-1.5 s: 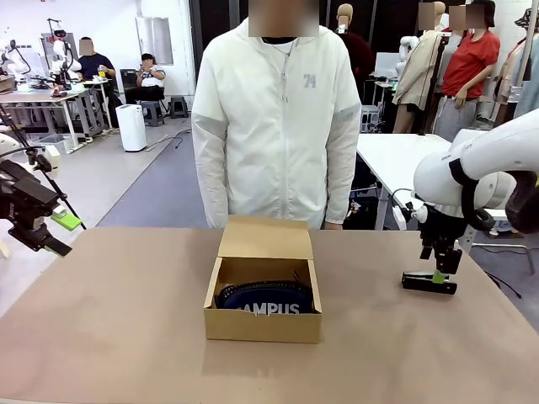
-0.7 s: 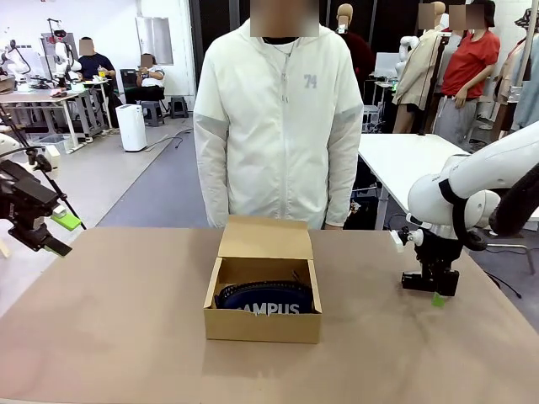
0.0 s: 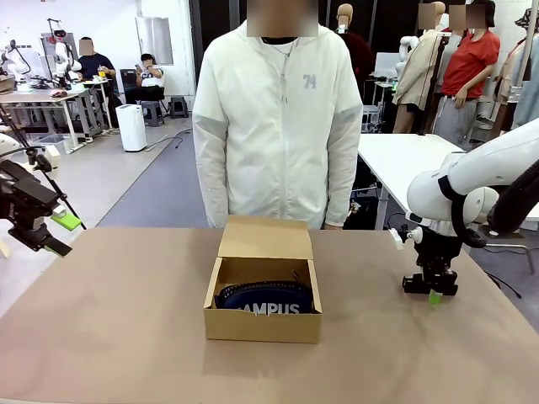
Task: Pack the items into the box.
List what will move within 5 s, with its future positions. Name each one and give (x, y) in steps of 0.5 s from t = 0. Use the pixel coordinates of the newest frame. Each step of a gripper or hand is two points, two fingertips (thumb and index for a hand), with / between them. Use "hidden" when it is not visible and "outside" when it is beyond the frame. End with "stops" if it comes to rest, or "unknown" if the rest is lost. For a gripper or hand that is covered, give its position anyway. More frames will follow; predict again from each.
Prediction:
robot's right gripper: (425, 290)/(432, 302) (428, 297)/(429, 299) (429, 296)/(429, 296) (429, 288)/(429, 288) (429, 288)/(431, 292) (429, 274)/(437, 287) (432, 246)/(438, 267) (432, 249)/(438, 270) (429, 256)/(437, 277) (428, 276)/(438, 297) (425, 281)/(436, 302)

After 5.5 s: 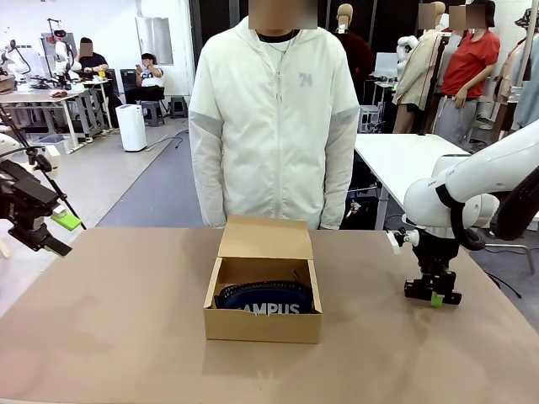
black stapler: (432, 292) (433, 293) (432, 292) (450, 266) (469, 239) (418, 231) (315, 251) (269, 269) (275, 271) (267, 268) (265, 282)
robot's right gripper: (426, 287)/(435, 304) (428, 291)/(432, 300) (427, 290)/(432, 299) (455, 236)/(458, 244) (473, 228)/(477, 235) (416, 229)/(421, 237) (304, 250)/(309, 260) (258, 271)/(259, 282) (271, 269)/(271, 280) (268, 263)/(267, 272) (261, 270)/(259, 282)

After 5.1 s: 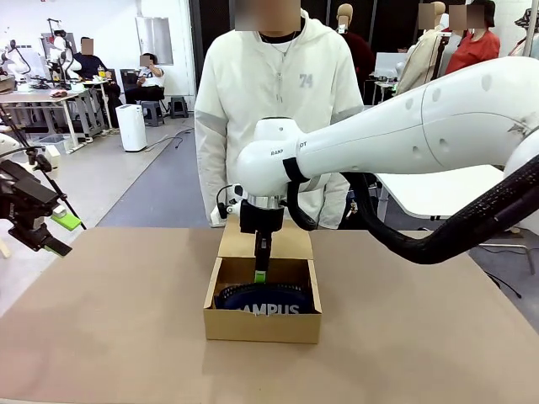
hand on the left: outside outside outside outside outside (233, 221)/(227, 231) outside outside (254, 242)/(240, 258) (253, 240)/(239, 255) (254, 218)/(245, 231)
hand on the right: outside outside outside outside outside (314, 226)/(319, 237) outside outside (267, 242)/(280, 259) (267, 238)/(280, 255) (269, 210)/(276, 227)
robot's left gripper: (75, 228)/(68, 252) (75, 228)/(68, 252) (75, 228)/(68, 252) (74, 228)/(68, 252) (74, 228)/(68, 252) (74, 228)/(68, 252) (74, 228)/(68, 252) (74, 228)/(68, 252) (74, 228)/(68, 252) (78, 228)/(70, 252) (138, 238)/(116, 260)
robot's right gripper: (262, 267)/(259, 281) (262, 252)/(258, 270) (321, 222)/(313, 229) (454, 215)/(449, 190) (487, 234)/(475, 203) (478, 227)/(470, 195) (480, 226)/(472, 194) (480, 226)/(472, 194) (480, 226)/(472, 194) (475, 229)/(465, 198) (398, 255)/(378, 236)

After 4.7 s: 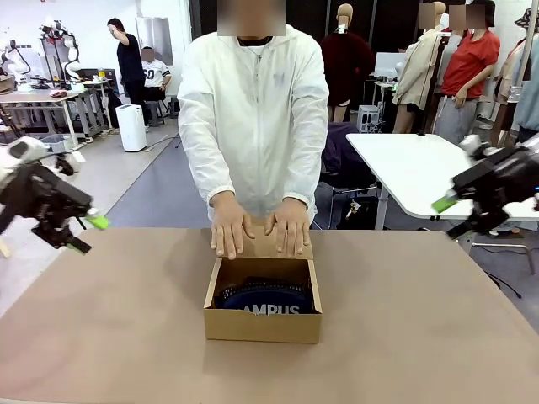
cardboard box lid: (266, 238) (266, 238) (266, 238) (266, 238) (266, 238) (266, 236) (266, 238) (266, 236) (266, 228) (266, 221) (266, 222)
hand on the left: (253, 237)/(240, 252) (254, 205)/(248, 217) (226, 229)/(221, 238) outside outside outside outside outside outside (214, 236)/(210, 246) (214, 236)/(210, 246)
hand on the right: (267, 234)/(280, 251) (270, 194)/(273, 210) (328, 233)/(333, 242) outside outside outside outside outside outside (335, 237)/(339, 246) (335, 237)/(339, 246)
robot's left gripper: (104, 229)/(89, 250) (162, 251)/(142, 275) (171, 251)/(153, 276) (205, 234)/(193, 262) (227, 226)/(221, 253) (231, 219)/(229, 247) (233, 223)/(231, 250) (235, 229)/(234, 247) (236, 219)/(235, 236) (231, 205)/(230, 221) (232, 206)/(230, 222)
robot's right gripper: (448, 238)/(433, 212) (379, 263)/(359, 244) (377, 262)/(358, 244) (338, 252)/(323, 231) (314, 260)/(300, 239) (305, 255)/(295, 230) (300, 252)/(294, 227) (296, 244)/(293, 230) (297, 238)/(295, 225) (304, 218)/(301, 206) (302, 225)/(300, 214)

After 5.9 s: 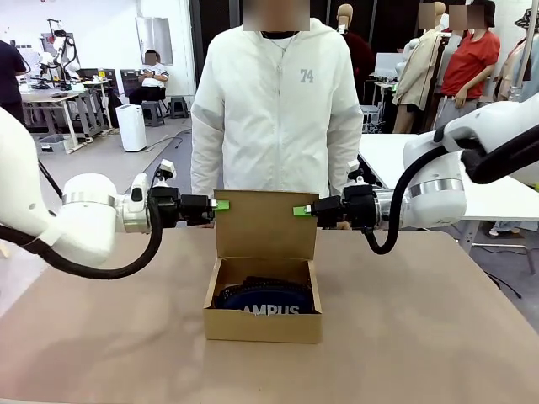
cardboard box lid: (266, 224) (265, 234) (264, 249) (263, 268) (264, 283) stops
hand on the left: (214, 236)/(210, 246) (214, 236)/(210, 246) (214, 236)/(210, 246) (214, 236)/(210, 246) (213, 236)/(209, 246) (215, 235)/(211, 246) (217, 235)/(213, 245) (224, 232)/(219, 242) (233, 227)/(228, 238) (237, 222)/(232, 232) (240, 216)/(237, 226)
hand on the right: (335, 237)/(339, 246) (334, 237)/(338, 246) (334, 237)/(338, 246) (334, 237)/(339, 246) (335, 237)/(339, 246) (336, 237)/(340, 246) (336, 237)/(340, 246) (333, 234)/(337, 244) (326, 229)/(329, 239) (319, 224)/(321, 233) (311, 218)/(313, 227)
robot's left gripper: (229, 206)/(228, 213) (234, 225)/(233, 222) (228, 243)/(228, 235) (186, 242)/(187, 233) (198, 223)/(195, 213) (247, 276)/(244, 258) (248, 289)/(245, 268) (242, 281)/(239, 260) (213, 237)/(209, 229) (213, 237)/(209, 229) (207, 233)/(203, 229)
robot's right gripper: (295, 218)/(295, 211) (298, 231)/(298, 229) (303, 236)/(304, 237) (344, 233)/(347, 233) (317, 232)/(318, 230) (283, 269)/(280, 281) (285, 273)/(284, 293) (287, 262)/(283, 282) (299, 238)/(295, 247) (299, 238)/(295, 247) (303, 237)/(298, 243)

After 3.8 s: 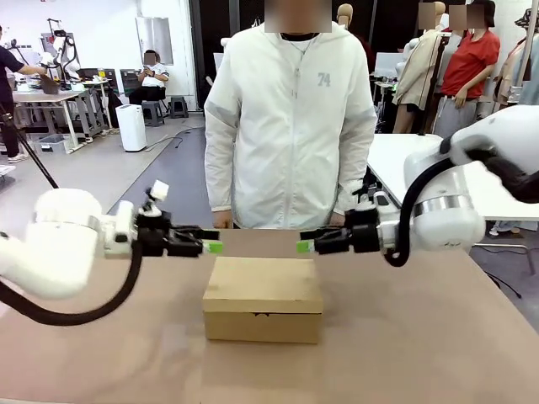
hand on the left: (232, 230)/(226, 240) (235, 224)/(230, 234) (239, 218)/(235, 228) (242, 213)/(240, 222) (246, 207)/(244, 216) (256, 195)/(254, 210) (238, 272)/(230, 292) (239, 292)/(235, 303) (245, 291)/(236, 306) (250, 290)/(237, 308) (248, 288)/(236, 306)
hand on the right: (329, 231)/(333, 242) (322, 226)/(325, 235) (314, 221)/(317, 229) (307, 215)/(309, 223) (299, 210)/(301, 217) (274, 199)/(272, 210) (283, 281)/(287, 301) (286, 291)/(288, 310) (280, 289)/(291, 309) (275, 286)/(293, 309) (280, 284)/(296, 307)
robot's left gripper: (222, 248)/(219, 234) (213, 237)/(209, 229) (213, 237)/(209, 229) (182, 232)/(174, 230) (70, 222)/(66, 243) (80, 225)/(74, 245) stops
robot's right gripper: (298, 239)/(293, 249) (299, 238)/(295, 247) (301, 237)/(296, 245) (338, 226)/(338, 219) (434, 230)/(442, 202) (428, 229)/(436, 201) stops

